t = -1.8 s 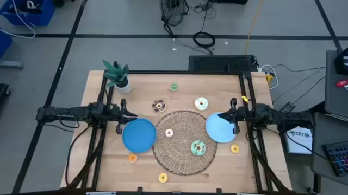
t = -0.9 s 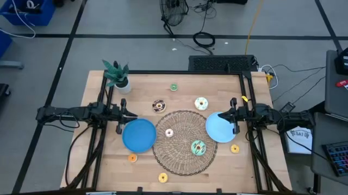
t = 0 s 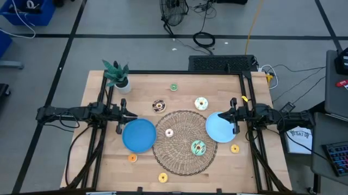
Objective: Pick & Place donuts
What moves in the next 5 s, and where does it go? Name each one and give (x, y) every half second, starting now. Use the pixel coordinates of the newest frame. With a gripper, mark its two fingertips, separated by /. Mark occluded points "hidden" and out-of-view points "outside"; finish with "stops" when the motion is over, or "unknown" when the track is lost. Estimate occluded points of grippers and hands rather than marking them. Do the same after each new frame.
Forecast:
robot's right gripper: (217, 117)/(217, 117) (217, 117)/(217, 117) (217, 117)/(217, 117) (217, 117)/(217, 117) (217, 117)/(217, 117) (217, 117)/(217, 117) (217, 118)/(217, 118) (218, 105)/(218, 105) (218, 107)/(218, 107) (224, 118)/(224, 118) (216, 142)/(216, 142)

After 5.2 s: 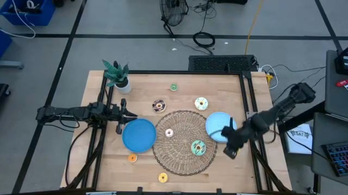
small yellow donut: hidden (235, 148) (235, 148) hidden hidden (233, 147) (232, 148) (231, 150) (226, 145) (218, 131) (213, 121)
robot's right gripper: (228, 153)/(228, 153) (244, 154)/(244, 154) (236, 152)/(238, 148) (234, 152)/(239, 146) (234, 152)/(239, 147) (233, 152)/(238, 147) (231, 151)/(235, 147) (232, 151)/(235, 148) (225, 154)/(227, 152) (213, 133)/(215, 130) (213, 122)/(215, 119)

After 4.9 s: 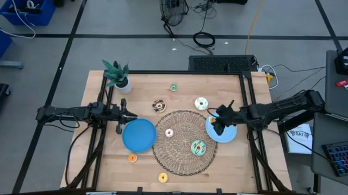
robot's right gripper: (211, 123)/(213, 120) (216, 122)/(219, 119) (214, 123)/(217, 120) (211, 123)/(213, 120) (211, 124)/(214, 120) (210, 125)/(214, 119) (211, 123)/(215, 117) (215, 120)/(218, 115) (216, 122)/(220, 117) (209, 127)/(206, 121) (216, 137)/(212, 130)

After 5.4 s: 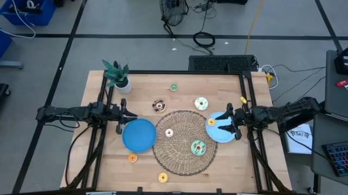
robot's left gripper: (138, 117)/(138, 119) (138, 117)/(138, 119) (138, 117)/(138, 119) (138, 117)/(138, 119) (138, 117)/(138, 119) (137, 104)/(137, 105) (134, 100)/(135, 101) (137, 102)/(137, 104) (139, 100)/(139, 101) (161, 88)/(162, 91) (170, 80)/(173, 89)

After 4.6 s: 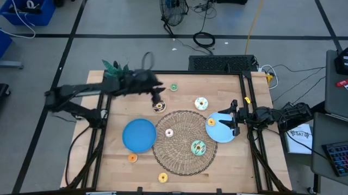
small green donut: (173, 87) (173, 87) (173, 87) (173, 87) (173, 87) (173, 87) (173, 87) (174, 87) (174, 87) (176, 88) (182, 92)
robot's left gripper: (164, 83)/(166, 88) (170, 81)/(173, 90) (171, 82)/(173, 90) (172, 83)/(174, 91) (171, 82)/(173, 90) (171, 82)/(173, 90) (173, 82)/(175, 90) (173, 83)/(175, 90) (173, 84)/(175, 91) (174, 87)/(175, 91) (183, 91)/(184, 96)

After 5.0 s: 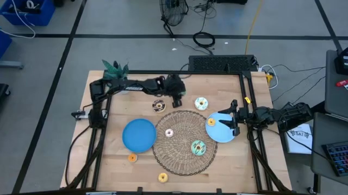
small green donut: (182, 92) (195, 116) (195, 120) (194, 120) (194, 119) (194, 118) stops
robot's left gripper: (183, 91)/(184, 96) (194, 113)/(194, 118) (195, 117)/(194, 123) (194, 117)/(194, 123) (193, 117)/(193, 123) (193, 114)/(193, 119) stops
robot's right gripper: (217, 121)/(217, 114) (217, 121)/(217, 113) (218, 120)/(218, 113) (218, 119)/(217, 112) (213, 118)/(214, 111) (205, 122)/(207, 112) (198, 121)/(199, 112) (192, 120)/(194, 111) stops

